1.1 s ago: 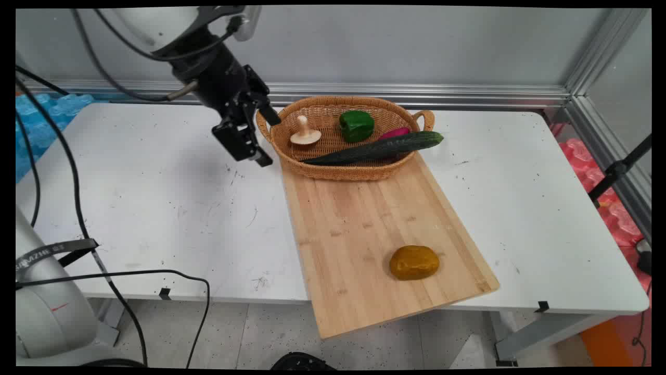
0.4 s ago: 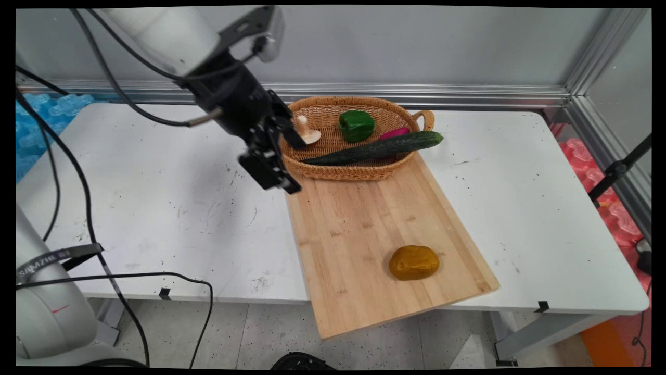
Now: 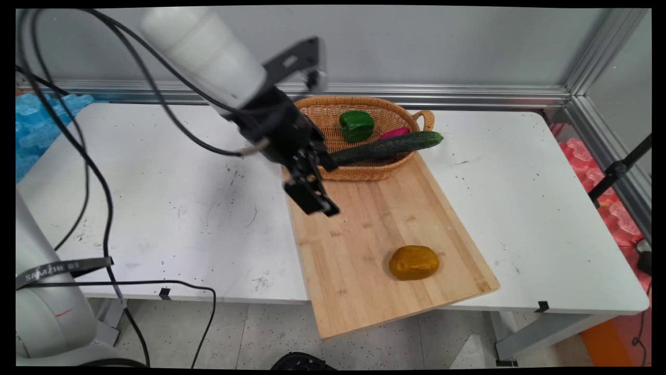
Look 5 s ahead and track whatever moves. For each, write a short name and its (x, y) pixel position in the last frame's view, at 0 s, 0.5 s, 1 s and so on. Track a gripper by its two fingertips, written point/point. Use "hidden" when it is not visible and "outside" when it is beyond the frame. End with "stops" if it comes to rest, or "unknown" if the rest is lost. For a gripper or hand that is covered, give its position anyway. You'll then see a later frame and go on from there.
yellow-brown potato: (414, 262) (414, 262) (414, 262) (414, 262) (414, 262) (414, 262) (414, 256) (409, 214) (382, 154) (354, 106) (331, 79)
robot gripper: (333, 213)/(332, 168) (367, 237)/(362, 192) (393, 259)/(386, 214) (413, 278)/(403, 232) (419, 281)/(409, 240) (421, 280)/(412, 246) (423, 274)/(415, 246) (421, 231)/(413, 205) (392, 170)/(388, 146) (365, 119)/(362, 99) (342, 91)/(340, 73)

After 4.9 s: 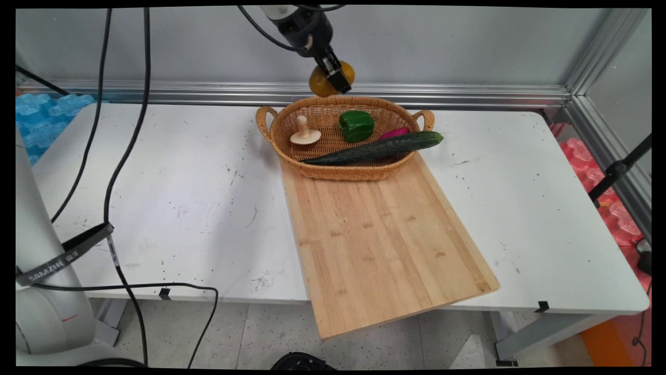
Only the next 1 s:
yellow-brown potato: (332, 78) (323, 82) (319, 98)
robot gripper: (343, 91)/(341, 73) (334, 93)/(333, 77) (329, 108)/(329, 93)

